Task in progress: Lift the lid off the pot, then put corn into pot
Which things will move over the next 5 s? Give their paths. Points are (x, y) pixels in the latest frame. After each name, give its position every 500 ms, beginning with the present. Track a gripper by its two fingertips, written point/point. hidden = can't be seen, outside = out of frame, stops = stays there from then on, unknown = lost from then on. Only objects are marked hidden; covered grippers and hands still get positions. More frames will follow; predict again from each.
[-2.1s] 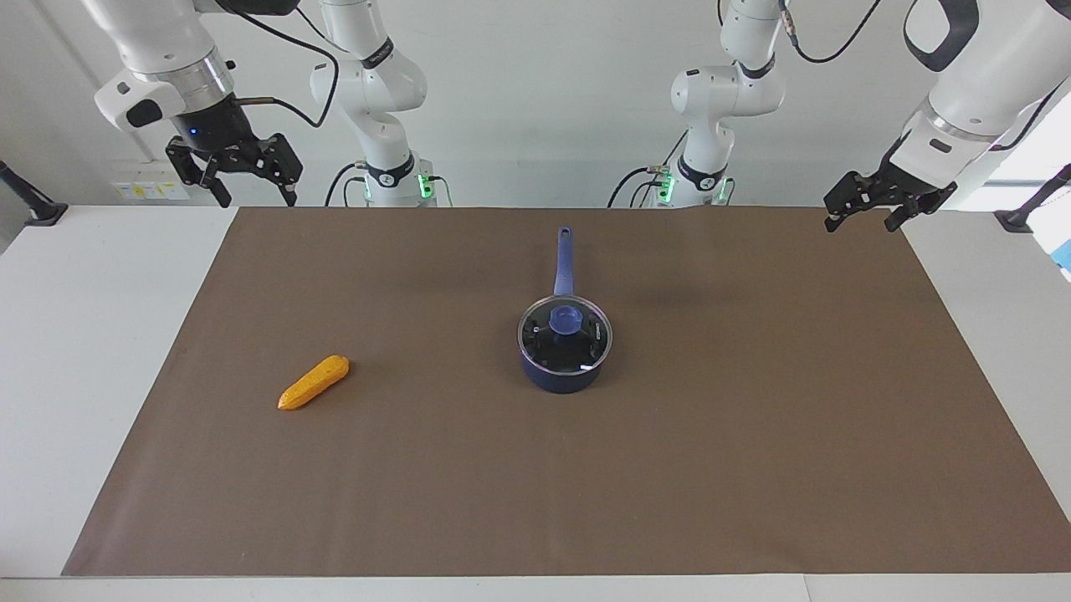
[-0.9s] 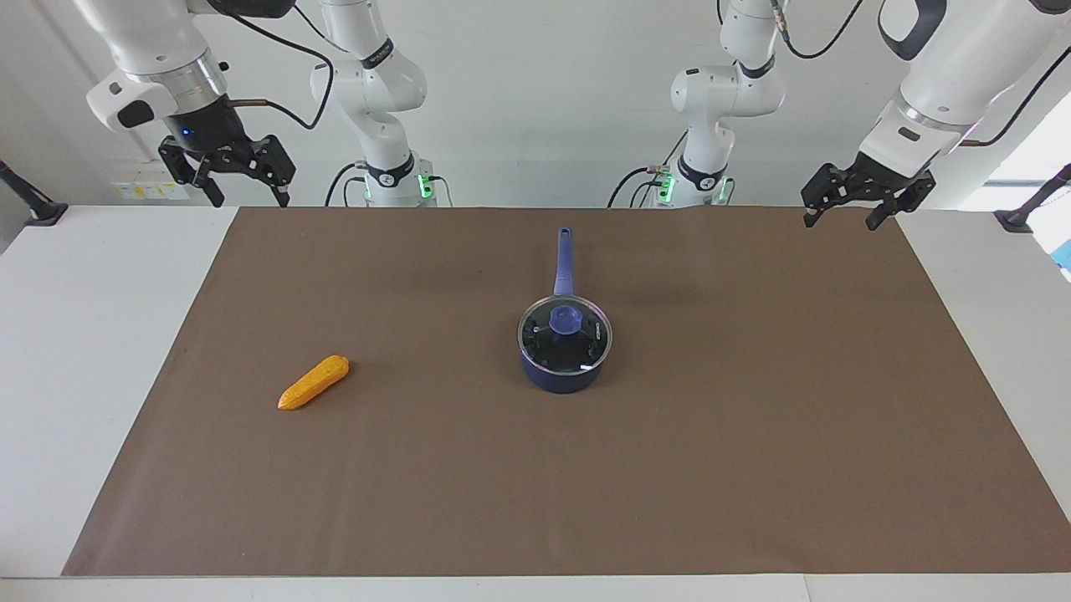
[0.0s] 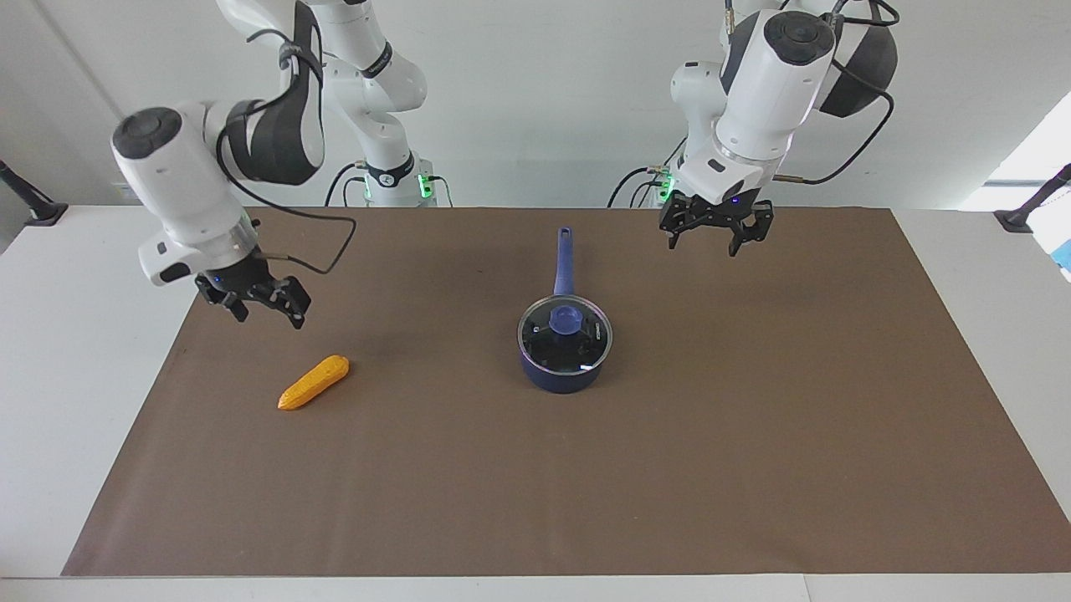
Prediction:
yellow corn cob: (315, 381) (315, 381) (315, 381) (315, 381) (315, 382) (316, 383) (320, 383) (323, 377) (341, 346) (389, 297) (463, 303)
glass lid with blue knob: (566, 333) (566, 333) (566, 333) (566, 333) (566, 333) (566, 333) (570, 332) (594, 329) (675, 327) (752, 323) (792, 330)
robot's left gripper: (676, 245)/(731, 251) (633, 274)/(686, 278) (578, 289)/(629, 291) (546, 312)/(595, 313) (544, 324)/(593, 324) (550, 327)/(581, 328) (549, 327)/(580, 327) (579, 320)/(612, 321) (663, 315)/(698, 319) (740, 312)/(774, 319) (790, 319)/(823, 327)
robot's right gripper: (244, 315)/(297, 321) (281, 374)/(329, 382) (292, 378)/(336, 388) (290, 379)/(334, 389) (291, 379)/(334, 390) (305, 385)/(325, 390) (313, 386)/(330, 390) (312, 383)/(331, 386) (333, 346)/(353, 347) (377, 293)/(399, 294) (464, 297)/(486, 299)

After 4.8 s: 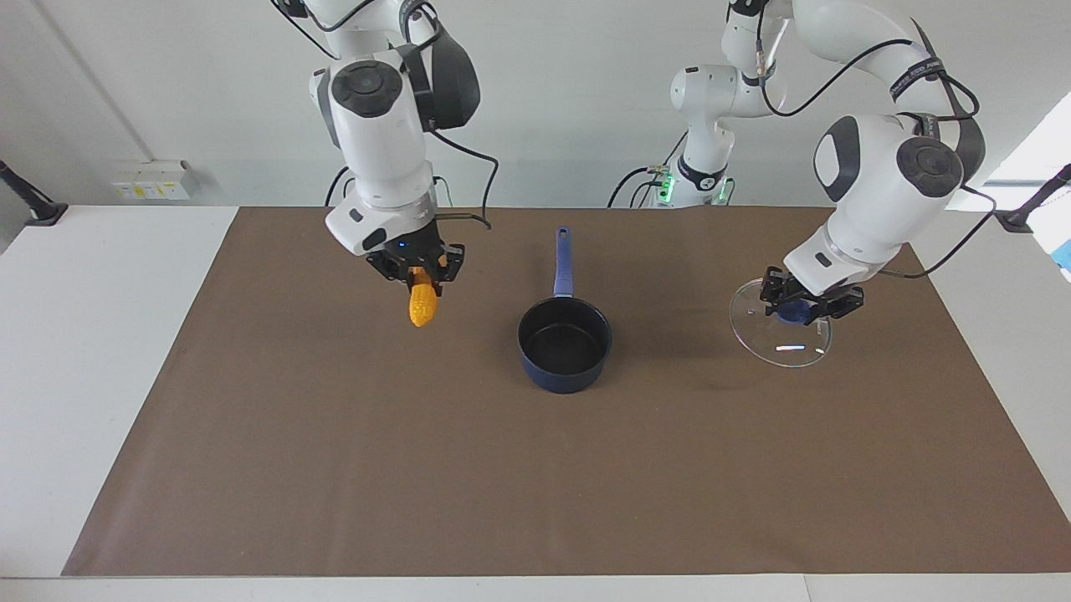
yellow corn cob: (423, 294) (517, 314) (569, 333) (565, 339) stops
glass lid with blue knob: (782, 323) (805, 339) (793, 351) stops
robot's left gripper: (771, 312)/(805, 320) (796, 329)/(827, 338) (785, 341)/(814, 349) (784, 339)/(831, 351) (808, 346)/(859, 356) (824, 329)/(877, 331) (810, 287)/(862, 283) (809, 264)/(864, 263) (825, 240)/(882, 239) stops
robot's right gripper: (416, 292)/(438, 293) (508, 312)/(529, 313) (558, 332)/(578, 332) (557, 340)/(576, 341) (553, 339)/(571, 340) (558, 342)/(576, 342) (556, 342)/(575, 343) (547, 343)/(592, 343) (518, 328)/(571, 330) (431, 298)/(489, 300) (353, 243)/(414, 245)

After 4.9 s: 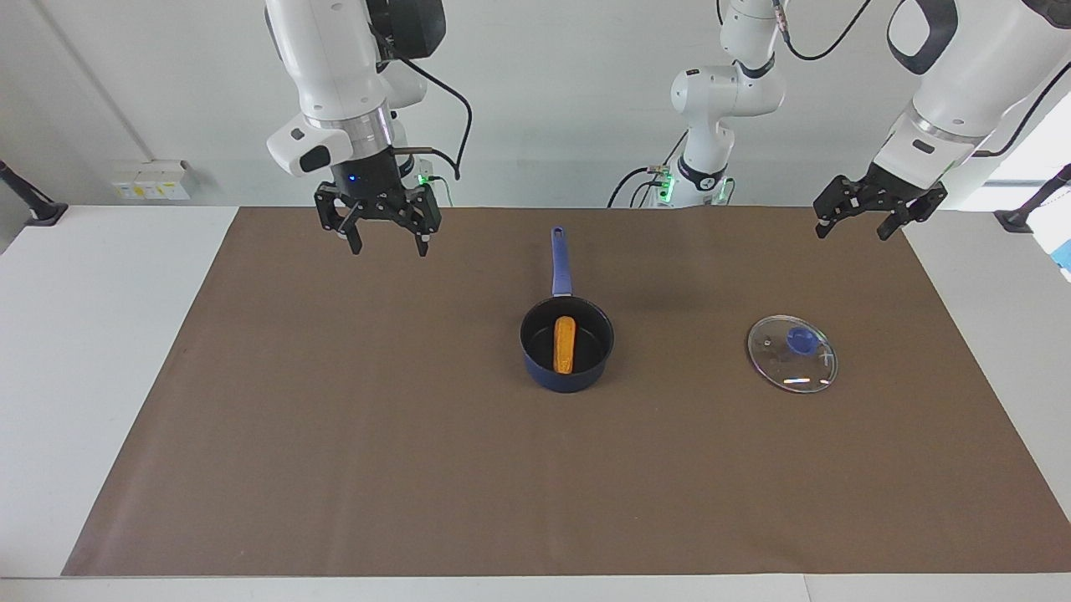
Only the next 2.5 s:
robot's right gripper: (360, 250)/(420, 252) (310, 203)/(372, 204) (263, 186)/(326, 186) (261, 186)/(323, 187) stops

